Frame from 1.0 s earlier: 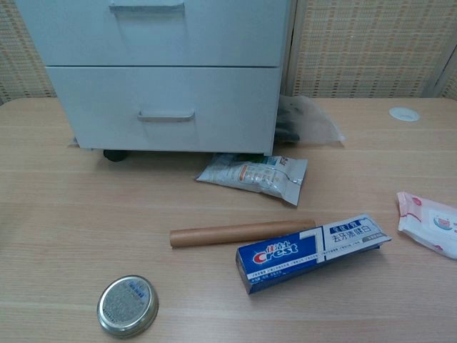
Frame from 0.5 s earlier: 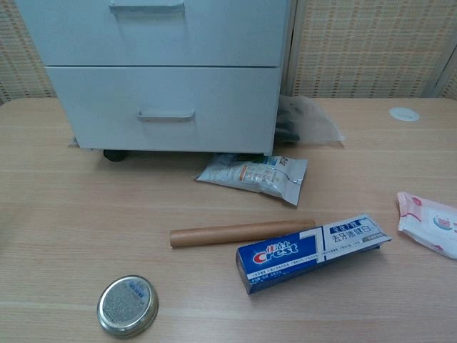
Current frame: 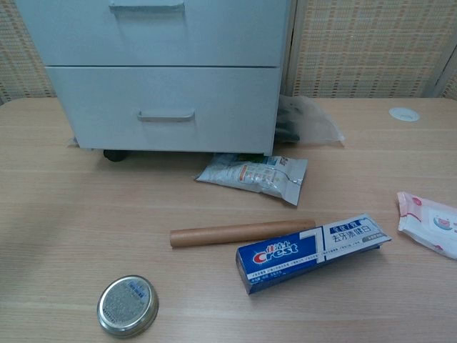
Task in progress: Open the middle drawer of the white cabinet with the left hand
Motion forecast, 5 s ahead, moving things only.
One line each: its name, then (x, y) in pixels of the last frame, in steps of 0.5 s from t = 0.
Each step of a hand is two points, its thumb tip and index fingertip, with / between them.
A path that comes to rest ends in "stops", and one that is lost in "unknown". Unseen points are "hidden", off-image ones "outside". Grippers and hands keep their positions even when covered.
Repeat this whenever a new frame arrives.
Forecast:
white cabinet middle drawer: (156, 30) (156, 30) (156, 30) (156, 30) (155, 30) (153, 32) (148, 36) (144, 40) (142, 41) (140, 44) (135, 48)
left robot hand: outside (31, 49)/(71, 17) (86, 31)/(120, 0) (113, 34)/(144, 1) (117, 39)/(147, 4) (111, 44)/(145, 8) (99, 51)/(138, 13) (82, 56)/(126, 17) (67, 56)/(115, 19) (57, 61)/(109, 22) (40, 69)/(100, 28)

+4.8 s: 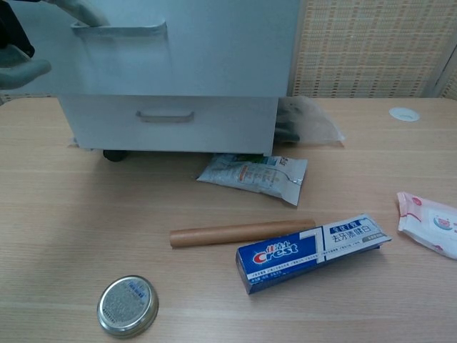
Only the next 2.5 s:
white cabinet middle drawer: (137, 46) (131, 51) (127, 55) stops
left robot hand: (49, 66)/(105, 26) (28, 75)/(92, 32) (9, 76)/(71, 31) (0, 69)/(21, 21) outside outside

